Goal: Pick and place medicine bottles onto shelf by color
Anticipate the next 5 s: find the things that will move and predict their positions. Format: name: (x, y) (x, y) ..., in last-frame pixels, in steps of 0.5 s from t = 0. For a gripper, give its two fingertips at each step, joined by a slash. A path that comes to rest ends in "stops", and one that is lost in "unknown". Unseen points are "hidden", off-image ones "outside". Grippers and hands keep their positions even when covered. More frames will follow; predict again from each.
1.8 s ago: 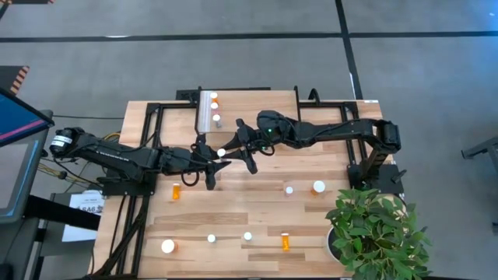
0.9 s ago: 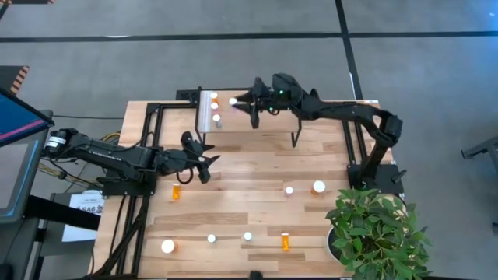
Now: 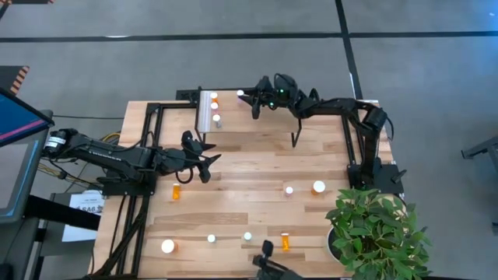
robot's left gripper: (216, 146)/(221, 154) (216, 146)/(221, 154) (216, 146)/(221, 154) (217, 146)/(221, 155) (217, 147)/(221, 155) (218, 149)/(222, 157) (217, 150)/(221, 158) (213, 156)/(218, 163) (207, 166)/(211, 171) (196, 173)/(200, 176) (188, 187)/(193, 191)
robot's right gripper: (239, 96)/(241, 92) (239, 97)/(241, 93) (239, 98)/(241, 94) (239, 100)/(242, 93) (240, 100)/(243, 92) (246, 101)/(249, 94) (255, 129)/(257, 120) (262, 160)/(262, 149) (265, 172)/(263, 160) (275, 189)/(270, 177) (279, 198)/(274, 186)

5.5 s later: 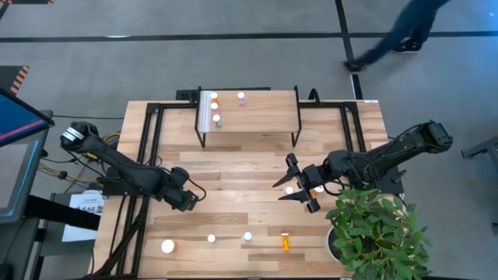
small orange medicine bottle: hidden (176, 191) (176, 191) (188, 189) (204, 185) (221, 182) (239, 193) (247, 190) stops
robot's left gripper: (179, 191)/(190, 197) (167, 193)/(179, 198) (169, 191)/(181, 195) (172, 193)/(180, 196) (187, 187)/(190, 189) (222, 184)/(223, 189) (241, 193)/(242, 198) (248, 191)/(249, 196) stops
robot's right gripper: (279, 199)/(273, 187) (278, 199)/(273, 187) (279, 199)/(273, 186) (279, 199)/(273, 186) (279, 199)/(273, 186) (279, 199)/(273, 186) (277, 200)/(271, 188) (272, 203)/(266, 189) (251, 192)/(248, 180) (247, 198)/(244, 185) (247, 196)/(244, 188)

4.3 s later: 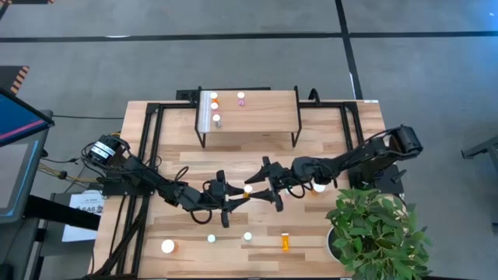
small orange medicine bottle: (247, 191) (247, 192) (247, 193) (247, 193) (245, 192) (242, 167) (244, 126) (244, 106) (240, 108) stops
robot's left gripper: (249, 192)/(250, 198) (249, 193)/(250, 198) (249, 193)/(250, 198) (249, 192)/(250, 199) (243, 185)/(246, 198) (225, 182)/(228, 196) (221, 177)/(225, 190) (219, 166)/(221, 178) stops
robot's right gripper: (247, 197)/(244, 184) (247, 197)/(244, 187) (246, 195)/(245, 188) (247, 195)/(245, 189) (246, 195)/(245, 188) (243, 168)/(243, 162) (243, 125)/(245, 119) (245, 105)/(248, 99) (237, 109)/(240, 103) stops

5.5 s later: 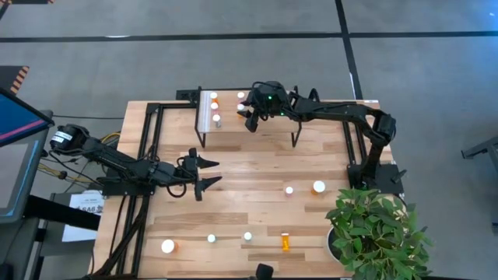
robot's left gripper: (220, 164)/(222, 177) (220, 165)/(222, 177) (220, 166)/(222, 178) (218, 168)/(220, 179) (233, 175)/(237, 189) (230, 192)/(235, 206) (215, 203)/(220, 216) (213, 215)/(218, 228) (210, 224)/(213, 237) (211, 225)/(214, 238) (212, 229)/(214, 243)
robot's right gripper: (237, 113)/(241, 105) (248, 110)/(252, 101) (249, 147)/(251, 136) (266, 149)/(267, 138) (277, 176)/(274, 162) (282, 188)/(278, 174) (290, 190)/(284, 175) (286, 190)/(282, 175) stops

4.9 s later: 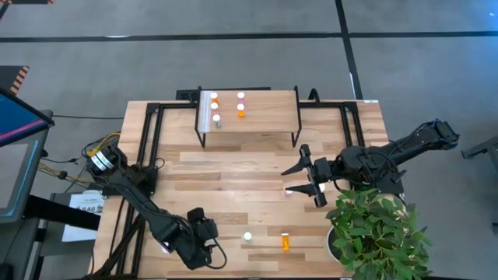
green medicine bottle: hidden hidden hidden hidden (216, 207) (224, 183) (239, 143) (242, 127) (241, 120) stops
robot's left gripper: (213, 230)/(216, 244) (210, 230)/(213, 244) (211, 230)/(214, 243) (212, 235)/(213, 241) (218, 223)/(219, 229) (223, 161)/(225, 166) (235, 124)/(238, 128) (239, 116)/(242, 120) stops

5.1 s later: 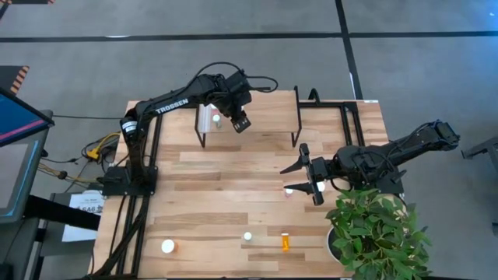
robot's left gripper: (239, 116)/(242, 120) (238, 113)/(242, 121) (234, 105)/(240, 113) (228, 136)/(230, 144) (202, 185)/(204, 193) (184, 228)/(186, 233) (172, 242)/(174, 245) (169, 243)/(174, 253) (166, 240)/(171, 251) (158, 246)/(163, 257) (173, 236)/(178, 247)

